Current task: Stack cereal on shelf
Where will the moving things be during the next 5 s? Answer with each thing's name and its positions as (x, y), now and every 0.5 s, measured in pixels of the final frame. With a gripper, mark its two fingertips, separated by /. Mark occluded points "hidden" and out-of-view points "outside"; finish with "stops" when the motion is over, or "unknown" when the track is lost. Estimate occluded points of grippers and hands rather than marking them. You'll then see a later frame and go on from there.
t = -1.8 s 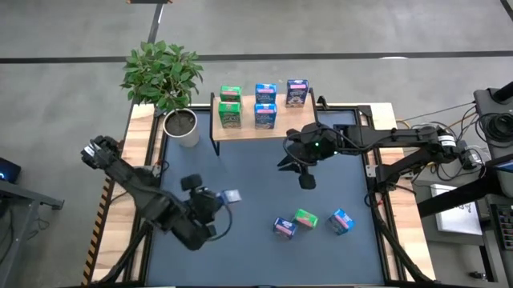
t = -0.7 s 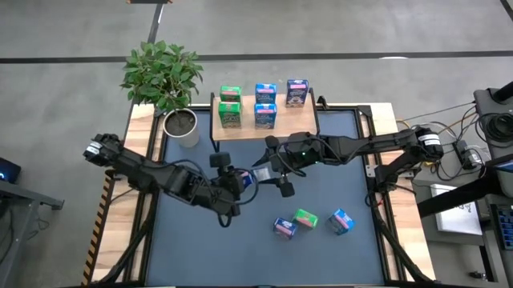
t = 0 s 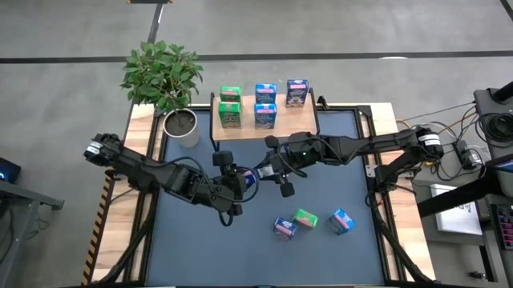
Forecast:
dark blue cereal box: (259, 174) (280, 137) (289, 120) (290, 117) (290, 114) (290, 114) (292, 112) (294, 112) stops
robot's left gripper: (249, 172)/(251, 183) (239, 180)/(241, 195) (241, 189)/(243, 204) (241, 187)/(243, 202) (240, 188)/(242, 203) (241, 185)/(243, 200) stops
robot's right gripper: (255, 177)/(253, 169) (281, 141)/(280, 134) (295, 116)/(297, 110) (292, 118)/(296, 108) (302, 115)/(306, 106) (299, 107)/(300, 103) (293, 106)/(293, 106) (299, 104)/(299, 104) (292, 128)/(292, 128) (297, 117)/(297, 117) (293, 119)/(293, 119)

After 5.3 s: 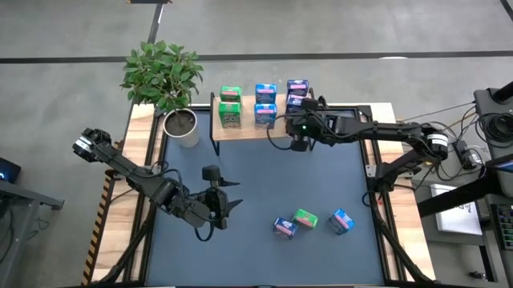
robot's right gripper: (291, 120)/(291, 120) (295, 115)/(295, 115) (297, 117)/(297, 117) (299, 117)/(299, 117) (292, 126)/(292, 126) (291, 199)/(291, 199) (286, 220)/(286, 219) (285, 231)/(287, 218) (285, 234)/(288, 217) (283, 235)/(285, 221) (282, 231)/(284, 223)

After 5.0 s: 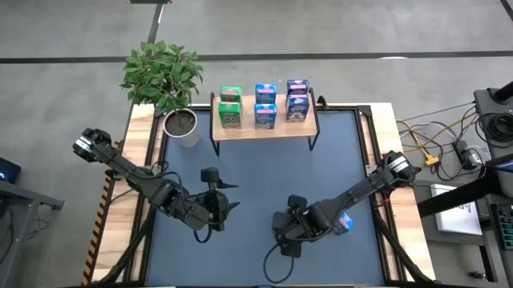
robot's right gripper: (282, 231)/(284, 223) (273, 208)/(273, 200) (291, 140)/(290, 133) (296, 122)/(296, 117) (292, 122)/(292, 115) (294, 120)/(294, 110) (291, 114)/(292, 107) (292, 114)/(292, 114) (296, 116)/(296, 116) (296, 111)/(296, 111) (294, 153)/(294, 153)

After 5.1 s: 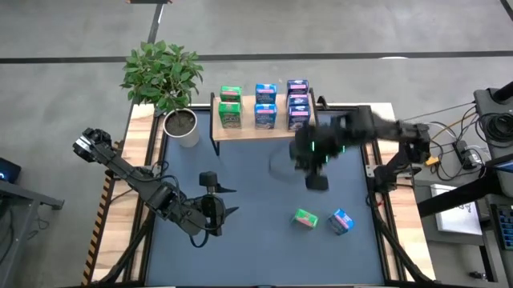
green cereal box: (305, 220) hidden (305, 220) (305, 220) (297, 220) (272, 194) (246, 155) (234, 129) stops
robot's left gripper: (236, 191)/(238, 206) (236, 193)/(237, 208) (236, 193)/(237, 208) (236, 193)/(237, 208) (234, 191)/(235, 206) (227, 187)/(228, 201) (218, 174)/(221, 188) (219, 164)/(223, 176) (219, 154)/(224, 166) (229, 146)/(234, 158) (230, 140)/(237, 151)
robot's right gripper: (295, 168)/(295, 168) (300, 224)/(300, 224) (307, 227)/(308, 217) (308, 227)/(312, 212) (303, 227)/(304, 220) (281, 206)/(282, 200) (250, 151)/(251, 145) (240, 132)/(240, 127) (237, 130)/(237, 124) stops

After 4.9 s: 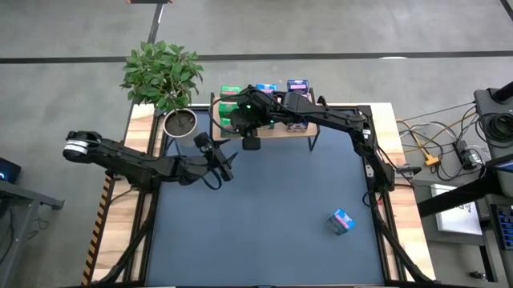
robot's left gripper: (230, 140)/(237, 151) (231, 140)/(238, 151) (230, 138)/(238, 148) (230, 137)/(238, 147) (230, 136)/(238, 146) (228, 134)/(236, 144) (228, 133)/(236, 142) (235, 135)/(242, 145) (235, 132)/(243, 142) (236, 149)/(242, 162) (226, 176)/(229, 191)
robot's right gripper: (235, 129)/(235, 121) (235, 130)/(235, 120) (235, 127)/(235, 115) (251, 129)/(250, 125) (245, 126)/(245, 126) (243, 126)/(243, 126) (251, 127)/(251, 127) (254, 134)/(254, 134) (254, 135)/(254, 135) (275, 161)/(275, 161) (300, 203)/(300, 202)

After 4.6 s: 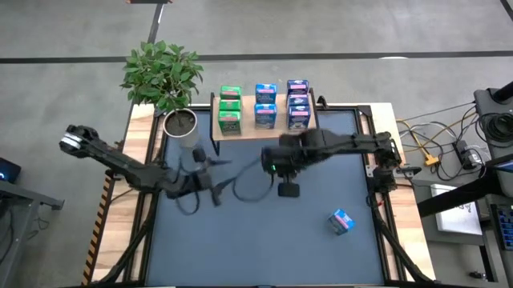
light blue cereal box: (341, 222) (341, 222) (341, 222) (341, 222) (337, 219) (319, 205) (301, 191) (286, 174) (277, 152) (268, 131) (266, 125)
robot's left gripper: (233, 158)/(239, 172) (226, 176)/(229, 191) (226, 176)/(229, 191) (226, 176)/(229, 191) (226, 175)/(229, 191) (226, 175)/(229, 191) (226, 175)/(229, 190) (232, 177)/(235, 191) (243, 165)/(246, 179) (251, 155)/(256, 168) (261, 149)/(267, 160)
robot's right gripper: (279, 170)/(279, 170) (308, 207)/(308, 206) (340, 220)/(346, 214) (337, 226)/(349, 214) (338, 224)/(345, 216) (339, 223)/(344, 218) (322, 211)/(325, 206) (282, 163)/(283, 157) (276, 140)/(276, 134) (269, 131)/(269, 126) (265, 128)/(265, 122)

